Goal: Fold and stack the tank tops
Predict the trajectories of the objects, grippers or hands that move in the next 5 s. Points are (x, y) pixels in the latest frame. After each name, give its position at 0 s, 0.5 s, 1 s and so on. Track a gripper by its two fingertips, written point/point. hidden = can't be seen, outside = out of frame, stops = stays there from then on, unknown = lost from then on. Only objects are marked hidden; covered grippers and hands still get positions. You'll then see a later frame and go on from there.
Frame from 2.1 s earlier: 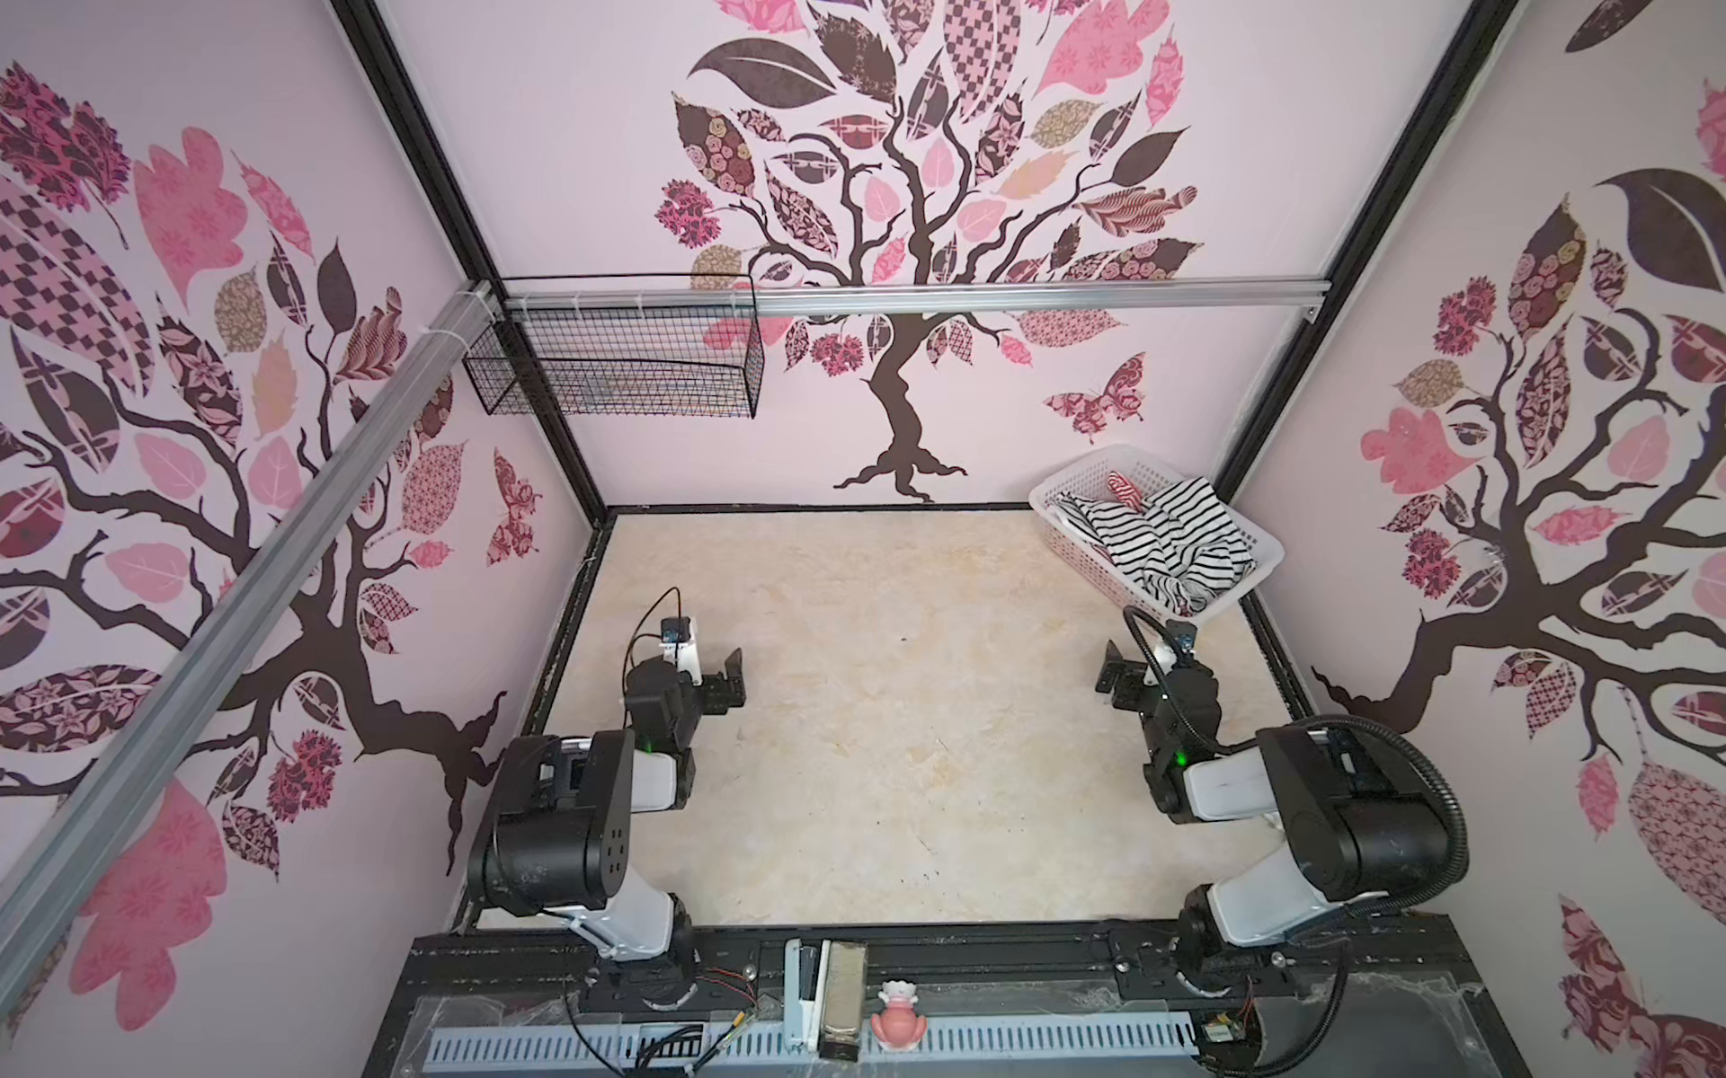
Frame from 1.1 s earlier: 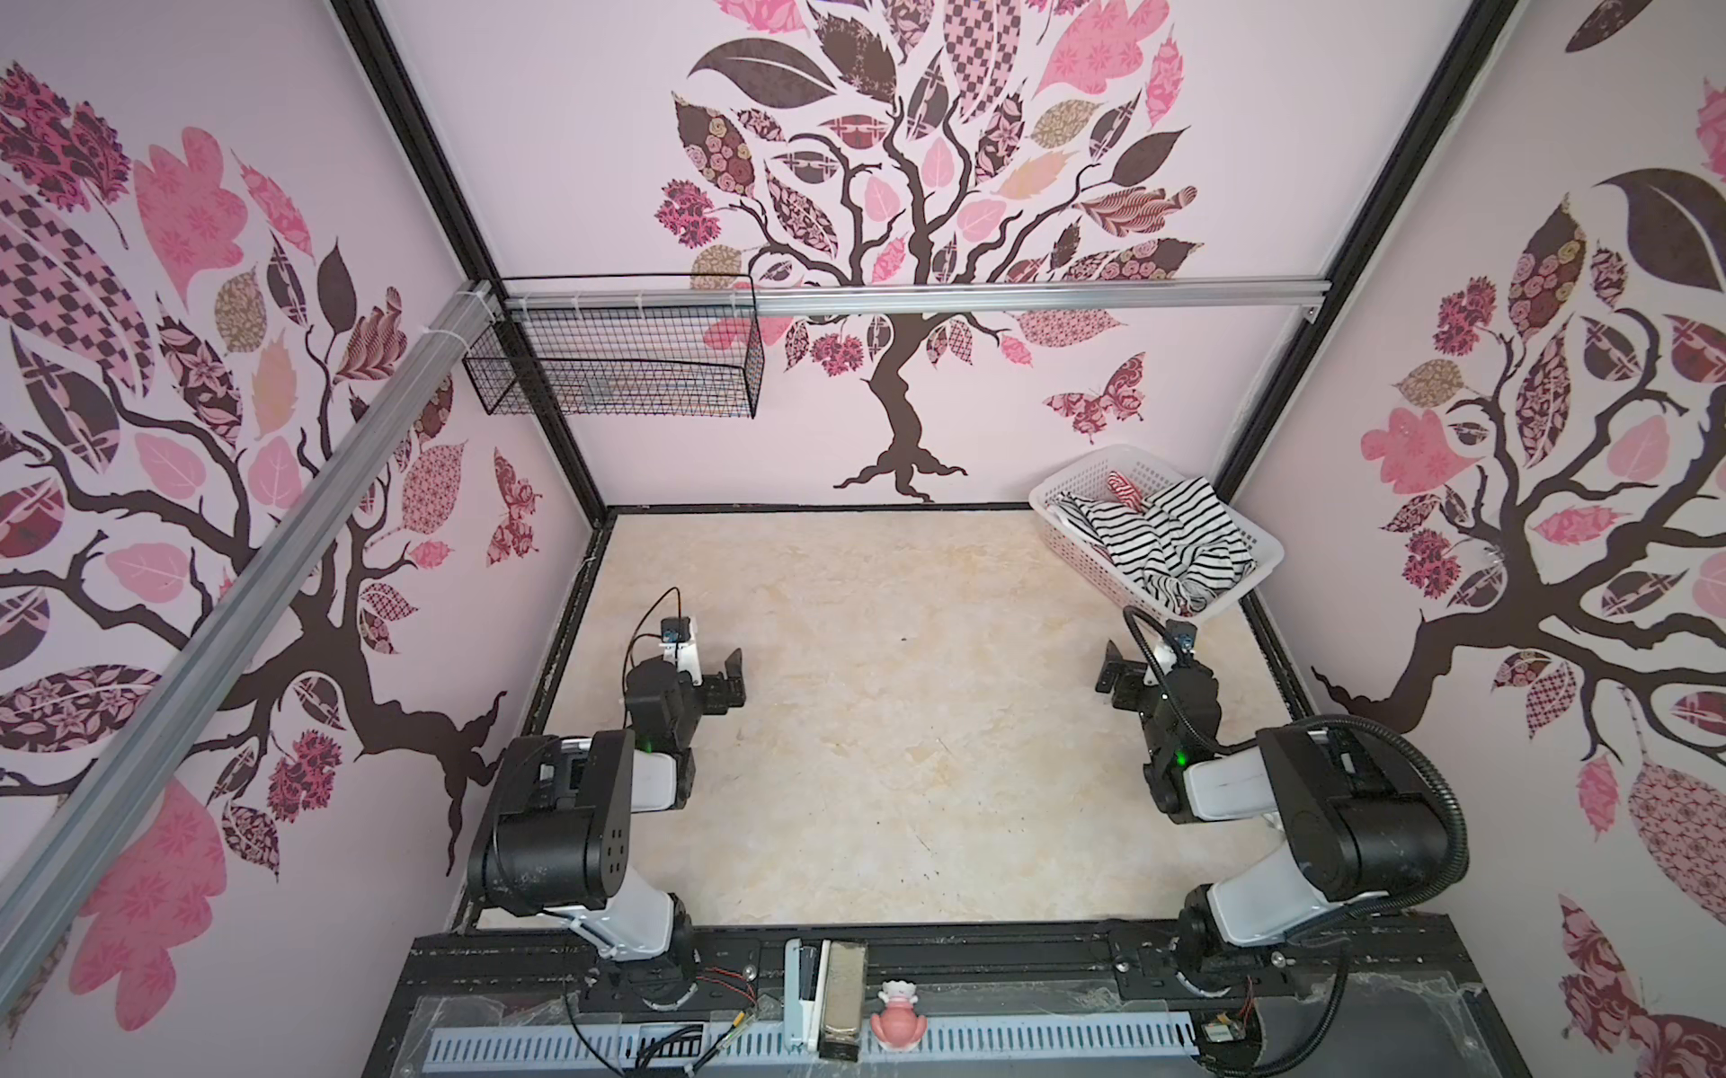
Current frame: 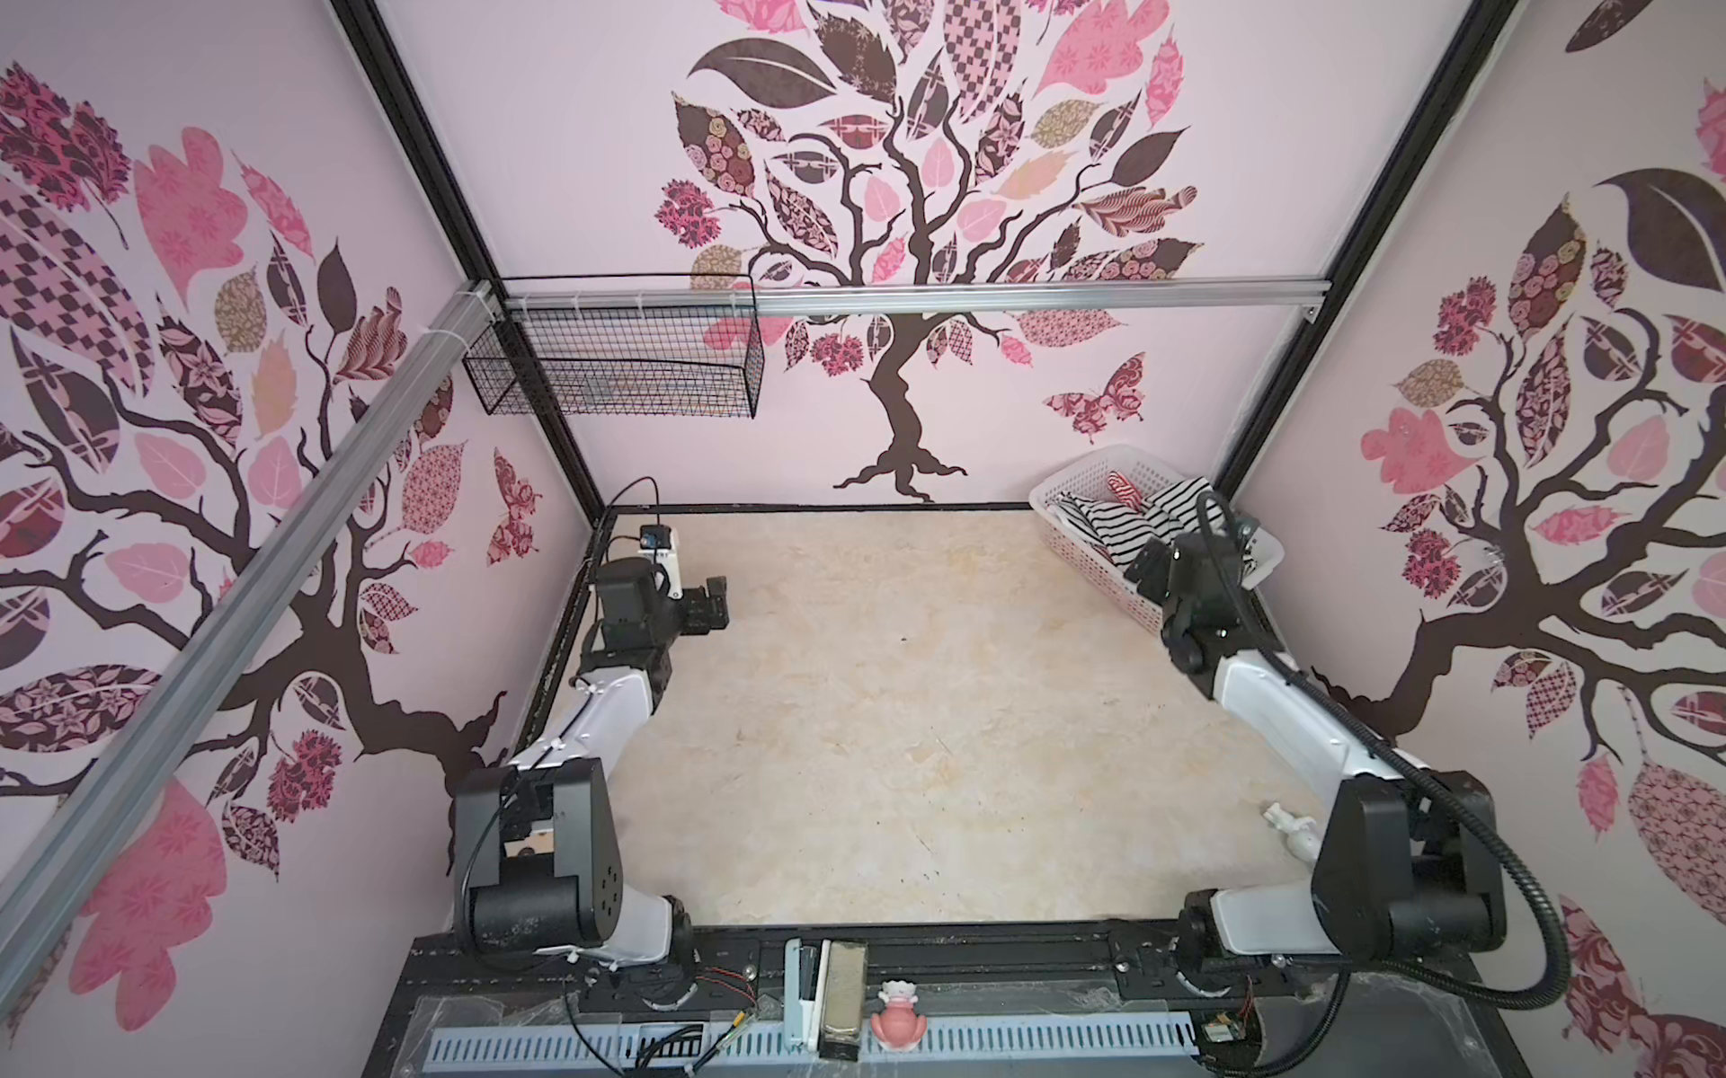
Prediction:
black and white striped tank top: (1162, 542) (1162, 542) (1162, 542) (1162, 542) (1160, 539) (1124, 533) (1001, 530) (909, 513) (910, 550) (884, 618) (871, 651)
robot's left gripper: (662, 585)/(725, 583) (739, 622)/(788, 629) (756, 640)/(800, 648) (756, 642)/(800, 650) (756, 641)/(800, 649) (748, 633)/(795, 640) (708, 622)/(756, 619) (698, 613)/(749, 611) (741, 629)/(788, 635) (760, 646)/(807, 656) (773, 653)/(817, 668)
robot's right gripper: (1149, 553)/(1210, 586) (1229, 500)/(1276, 541) (1201, 512)/(1240, 544) (1196, 537)/(1232, 564) (1211, 546)/(1212, 547) (1190, 435)/(1191, 436) (1092, 339)/(1093, 340) (923, 357)/(924, 357) (935, 517)/(936, 517) (864, 572)/(865, 572) (972, 684)/(973, 684)

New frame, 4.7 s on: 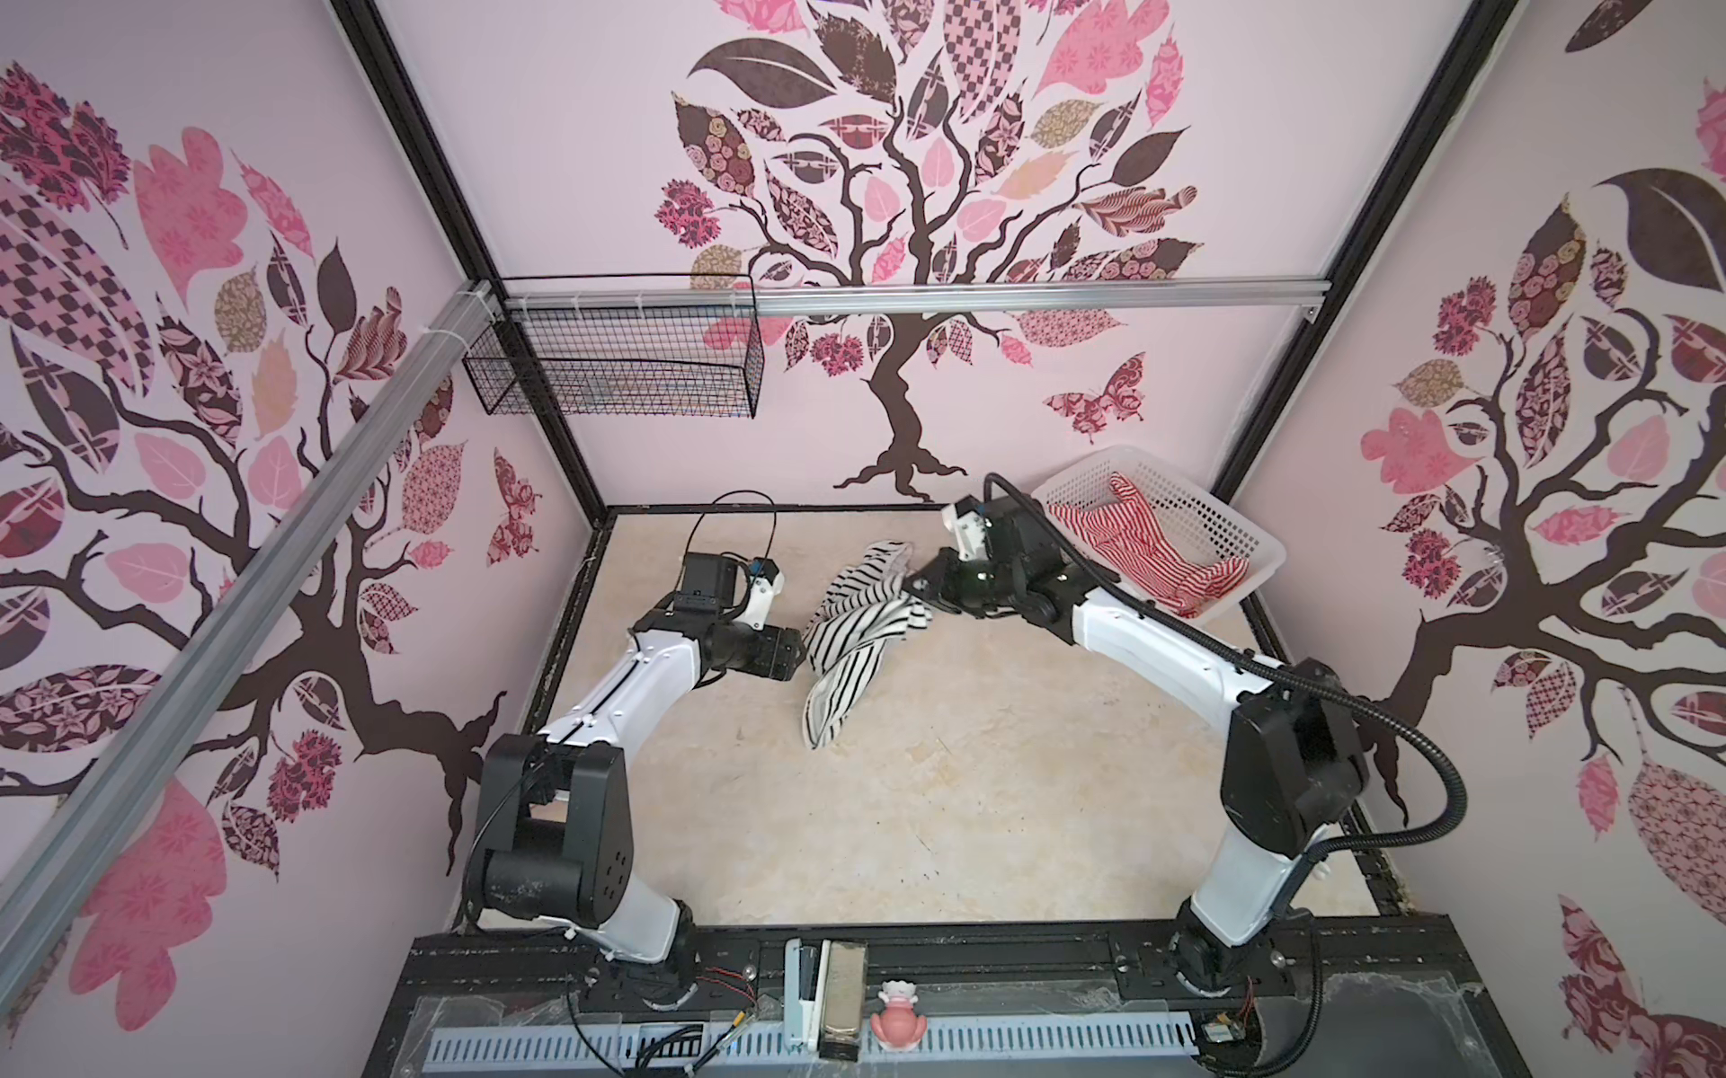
black and white striped tank top: (855, 636) (882, 660) (908, 685) (920, 698) (915, 700) (909, 701) (906, 701) (902, 701) (893, 673) (891, 627) (903, 621)
robot's left gripper: (758, 644)/(805, 654) (800, 680)/(840, 703) (800, 735)/(826, 756) (822, 767)/(844, 790) (842, 784)/(849, 792) (812, 762)/(814, 764) (805, 768)/(806, 769) (799, 761)/(801, 763) (792, 753)/(794, 754) (761, 565)/(764, 566) (716, 503)/(720, 505)
robot's right gripper: (899, 581)/(900, 581) (986, 712)/(988, 712) (992, 711)/(1023, 720) (1017, 693)/(1051, 703) (1033, 702)/(1060, 710) (1046, 728)/(1074, 740) (1012, 730)/(1031, 739) (998, 740)/(1014, 746) (1010, 738)/(1011, 738) (1030, 532)/(1030, 532) (1112, 485)/(1113, 486)

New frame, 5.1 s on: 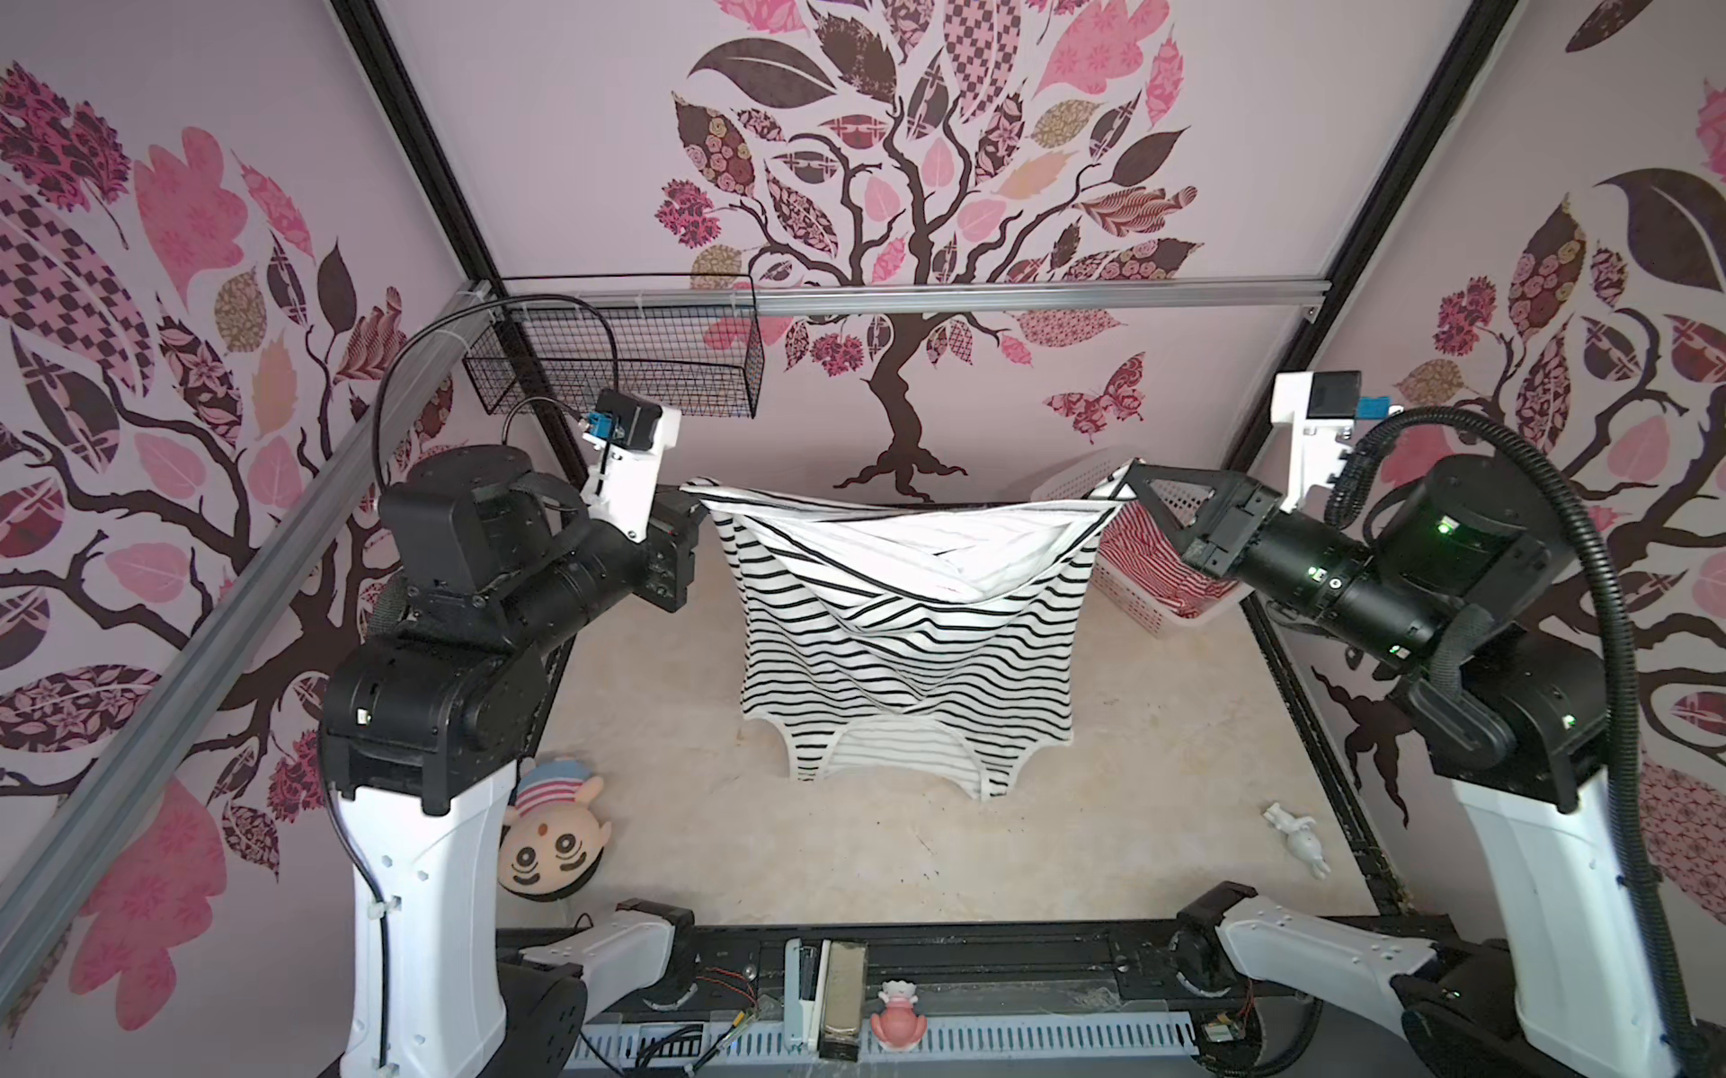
black and white striped tank top: (906, 625) (893, 614) (873, 482) (873, 575) (882, 634) (881, 654) (879, 658) (883, 662) (898, 684) (907, 701) (901, 700)
robot's left gripper: (708, 492)/(711, 493) (749, 482)/(752, 483) (697, 396)/(700, 396) (745, 659)/(747, 660) (762, 760)/(764, 761) (733, 773)/(750, 792) (737, 704)/(756, 721) (766, 685)/(784, 699) (815, 760)/(826, 784) (799, 640)/(818, 657) (783, 629)/(801, 644)
robot's right gripper: (1124, 473)/(1125, 473) (1037, 450)/(1037, 450) (1046, 375)/(1046, 376) (1024, 644)/(1024, 645) (1043, 692)/(1044, 692) (1052, 700)/(1069, 712) (989, 724)/(1003, 731) (991, 734)/(1010, 742) (1035, 659)/(1058, 671) (973, 745)/(1000, 753) (1001, 725)/(1029, 735)

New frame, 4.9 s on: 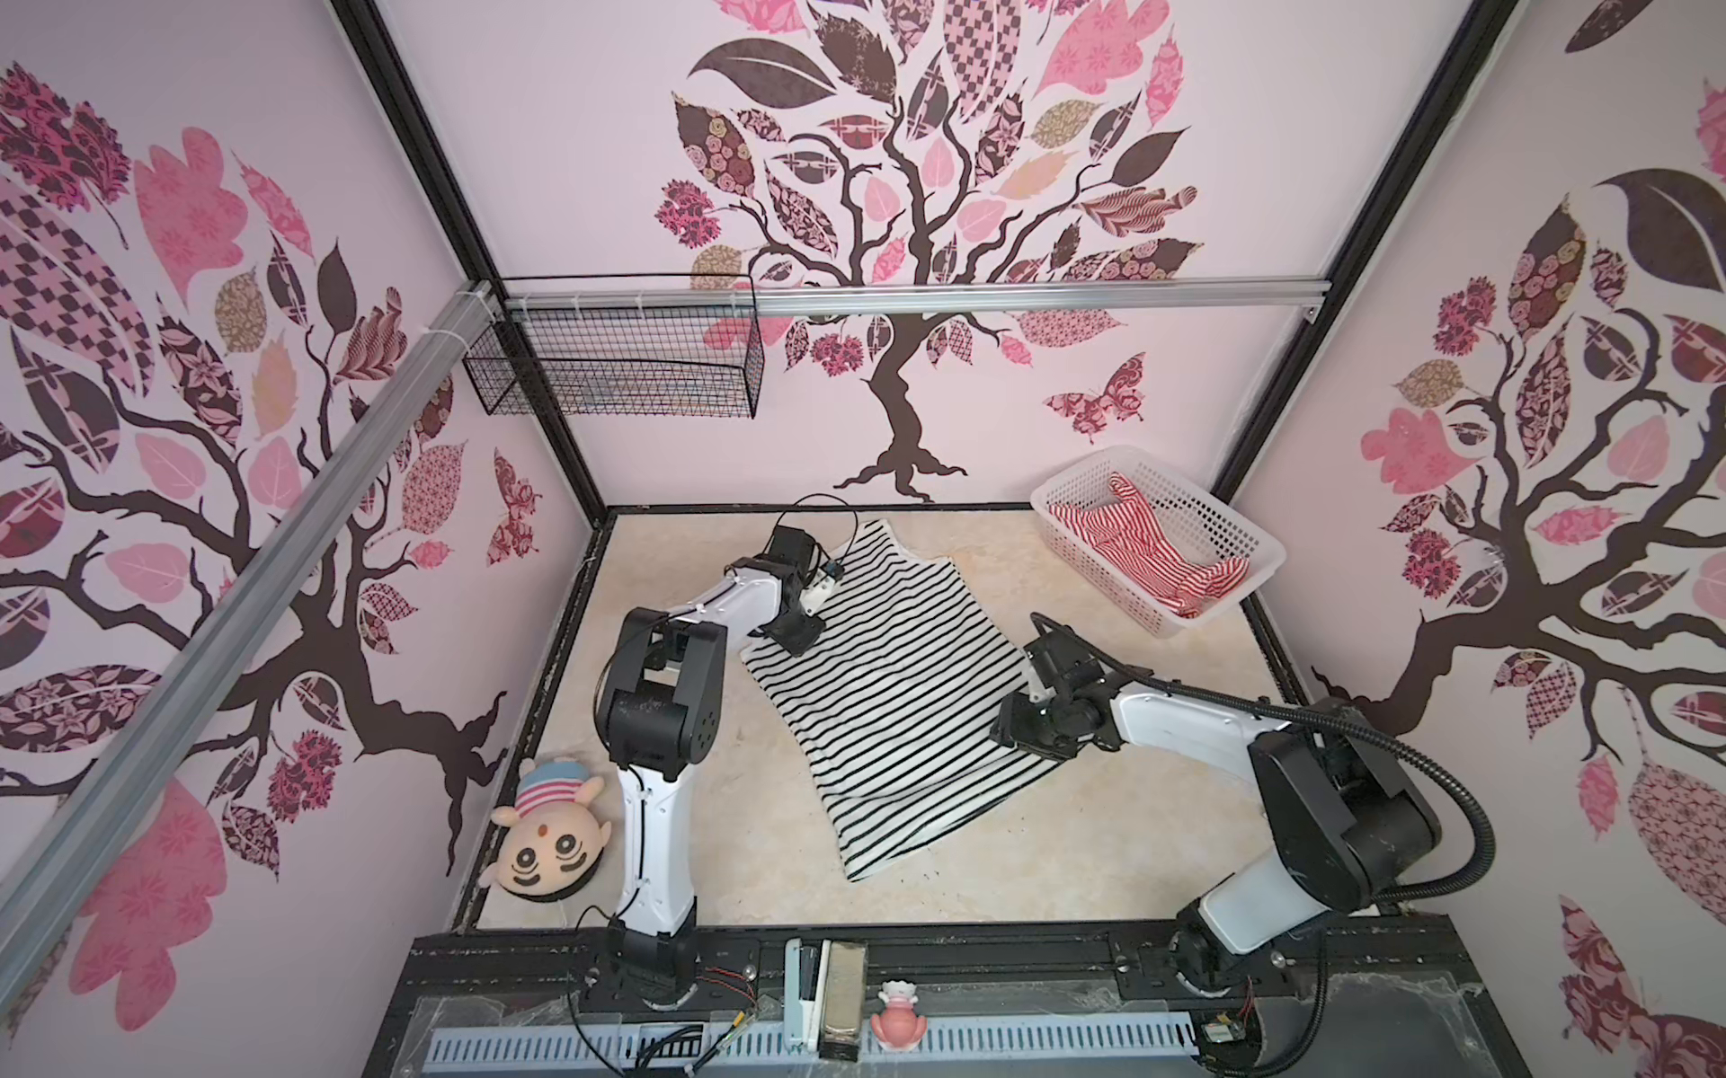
robot's left gripper: (785, 628)/(804, 643) (765, 690)/(783, 706) (779, 727)/(798, 746) (753, 685)/(774, 701) (747, 682)/(769, 698) (757, 716)/(779, 738) (765, 735)/(785, 759) (767, 750)/(785, 775) (786, 800)/(798, 830) (779, 801)/(787, 823) (791, 826)/(792, 829)
robot's right gripper: (991, 735)/(1020, 744) (1000, 641)/(1026, 651) (980, 597)/(1010, 608) (1033, 738)/(1072, 750) (1045, 806)/(1073, 821) (1031, 812)/(1051, 827) (1028, 812)/(1044, 826) (1040, 815)/(1043, 817) (1041, 784)/(1043, 785) (1044, 785)/(1045, 785) (1056, 760)/(1056, 761)

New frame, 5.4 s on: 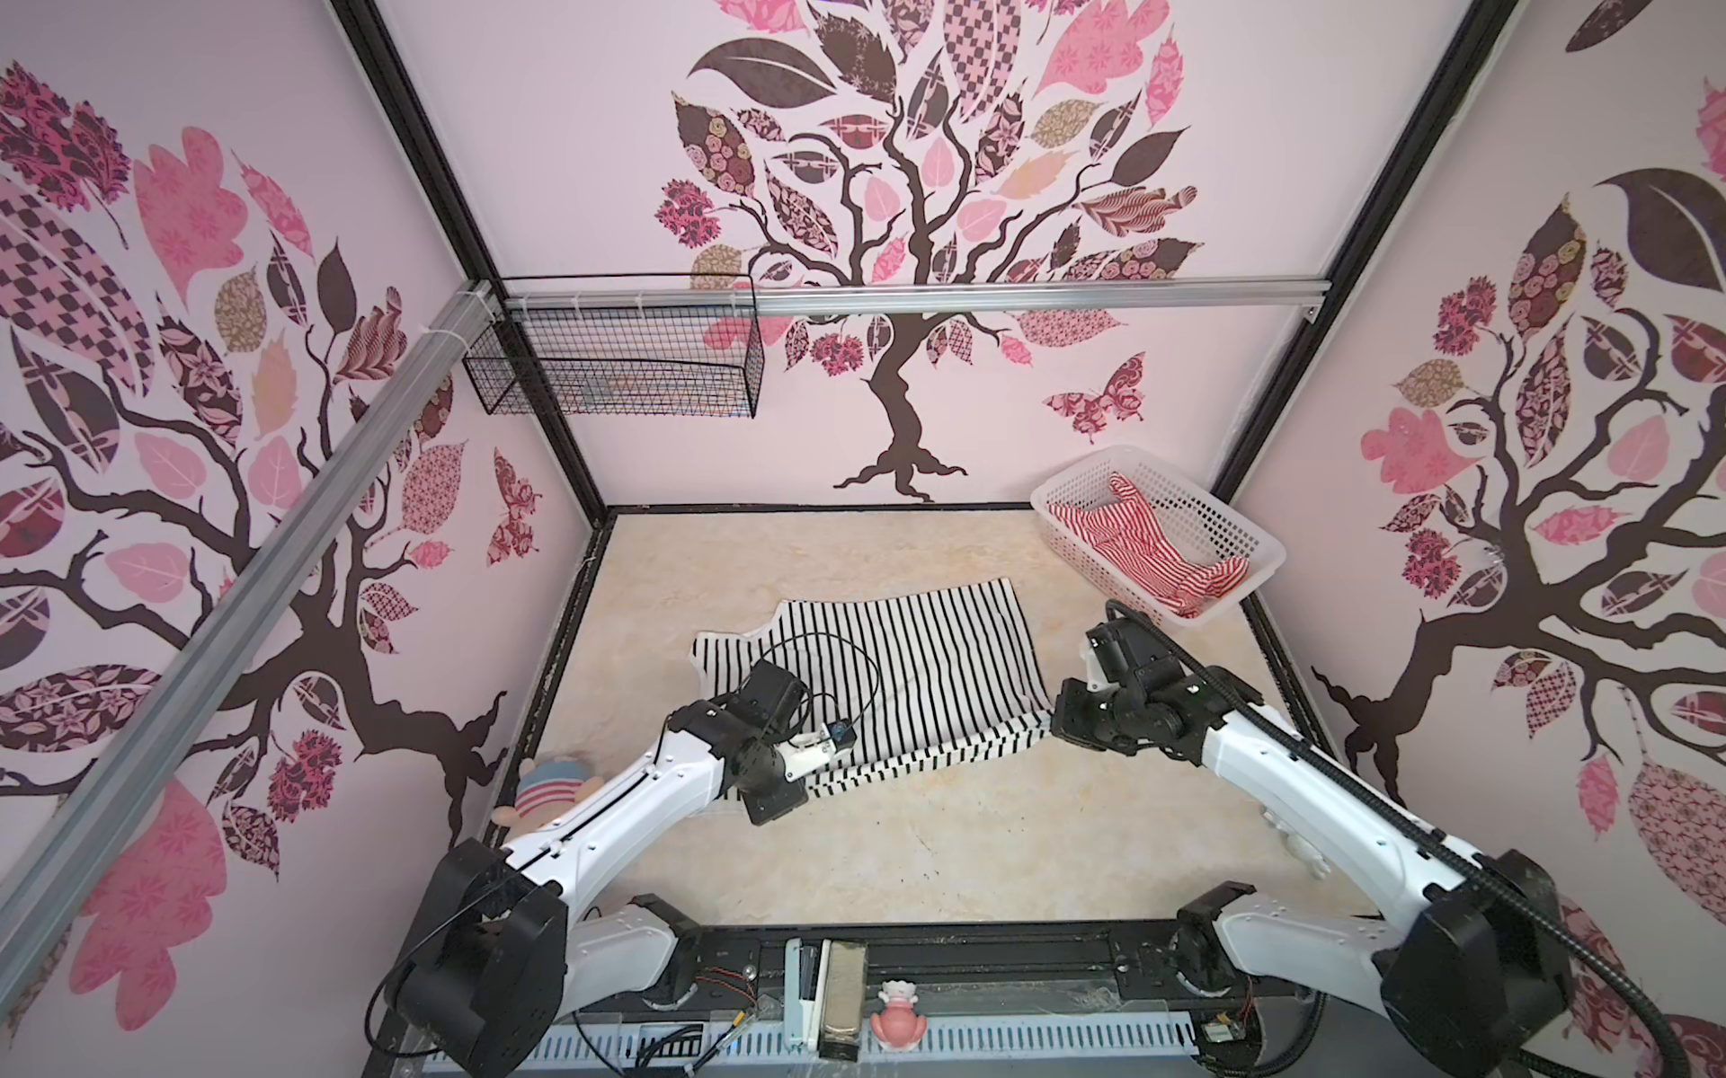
black and white striped tank top: (874, 687) (879, 682) (879, 682) (880, 681) (891, 705) (900, 722) stops
robot's left gripper: (787, 789)/(788, 792) (791, 713)/(792, 716) (775, 671)/(788, 687) (752, 743)/(762, 758) (737, 745)/(745, 758) (730, 790)/(737, 805) (777, 630)/(803, 657) (792, 626)/(818, 646) (807, 630)/(821, 640) (814, 627)/(816, 628) (811, 623)/(812, 624)
robot's right gripper: (1054, 724)/(1055, 724) (1047, 694)/(1049, 695) (1023, 673)/(1049, 682) (1007, 716)/(1022, 722) (1032, 746)/(1051, 752) (1049, 796)/(1084, 807) (1032, 649)/(1068, 662) (1049, 608)/(1075, 619) (1038, 620)/(1061, 630) (1044, 628)/(1047, 629) (1059, 627)/(1060, 628)

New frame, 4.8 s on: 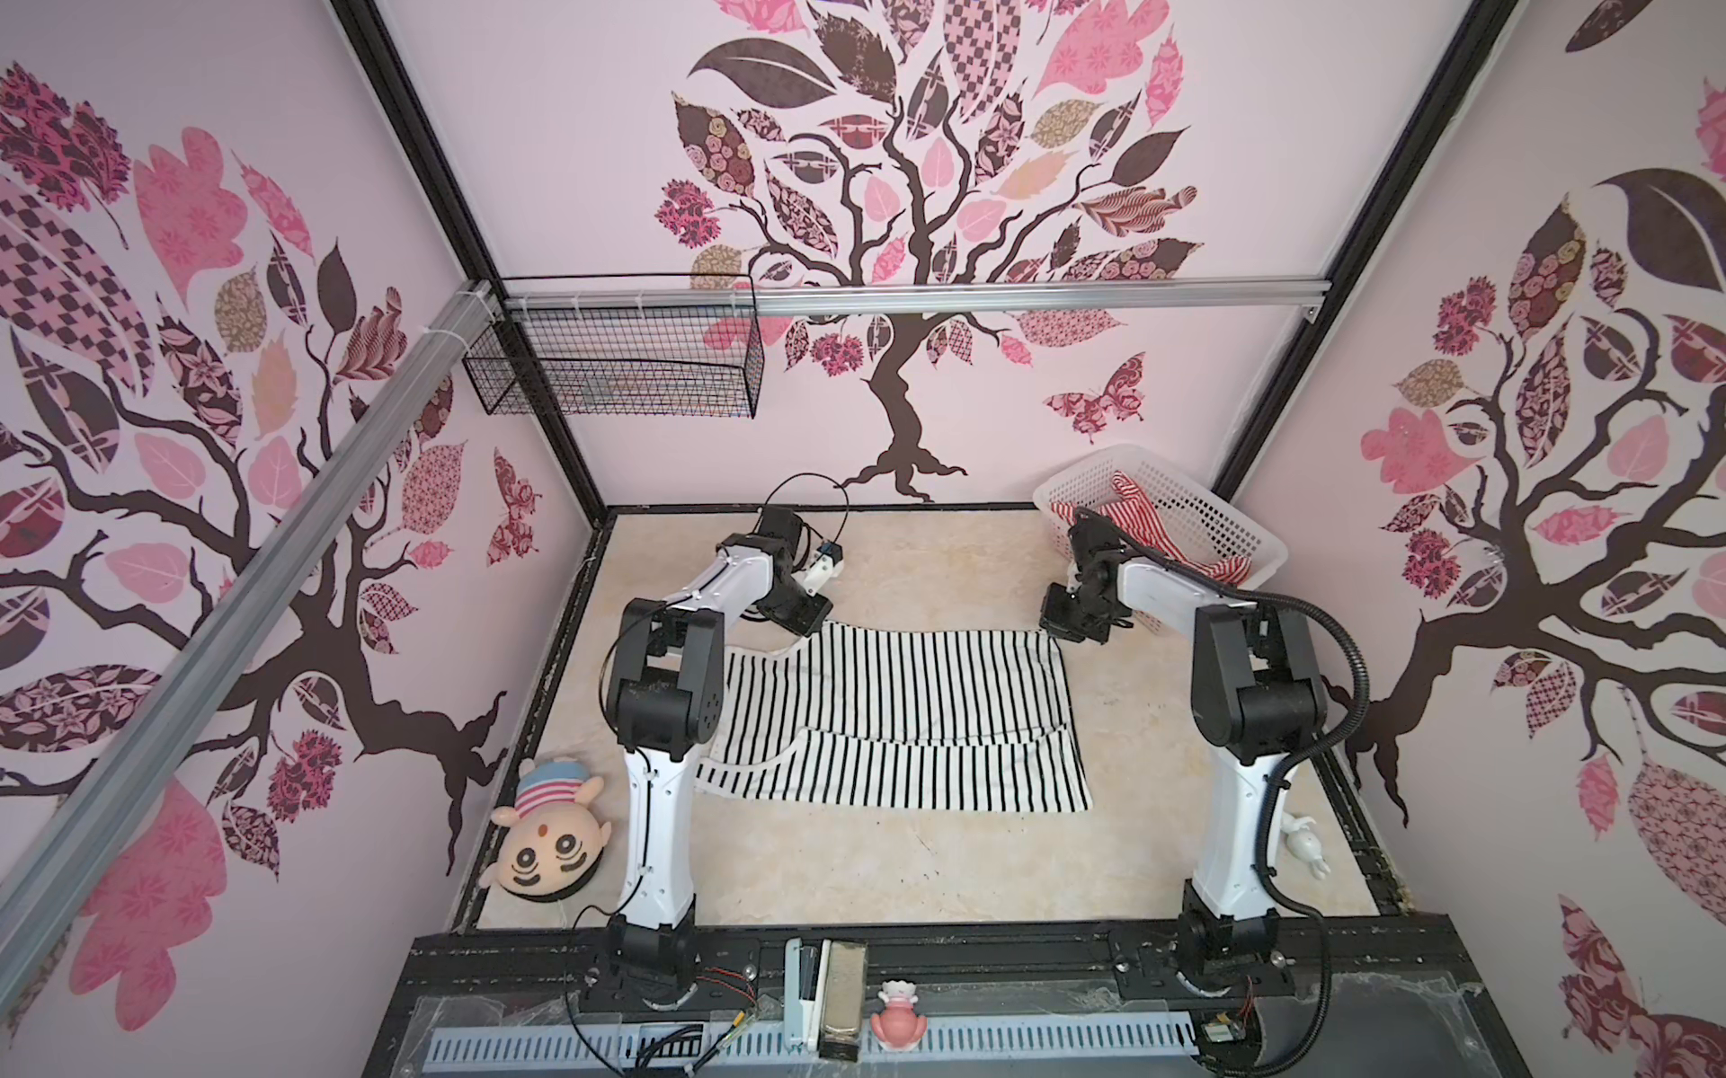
black and white striped tank top: (898, 720) (898, 720) (895, 736) (894, 741) (893, 746) (893, 751) (893, 755) stops
robot's left gripper: (813, 625)/(814, 626) (807, 628)/(809, 629) (799, 668)/(801, 669) (793, 722)/(799, 726) (791, 692)/(807, 705) (808, 710)/(821, 722) (723, 688)/(745, 699) (699, 681)/(724, 696) (692, 703)/(703, 711) (676, 712)/(692, 722) (668, 714)/(692, 727)
robot's right gripper: (1051, 631)/(1052, 631) (1068, 637)/(1071, 638) (1075, 675)/(1077, 676) (1077, 711)/(1083, 713) (1038, 668)/(1053, 674) (1030, 701)/(1043, 707) (1036, 710)/(1049, 716) (1035, 710)/(1049, 716) (1040, 713)/(1045, 716) (1042, 714)/(1046, 716) (1036, 727)/(1053, 734)

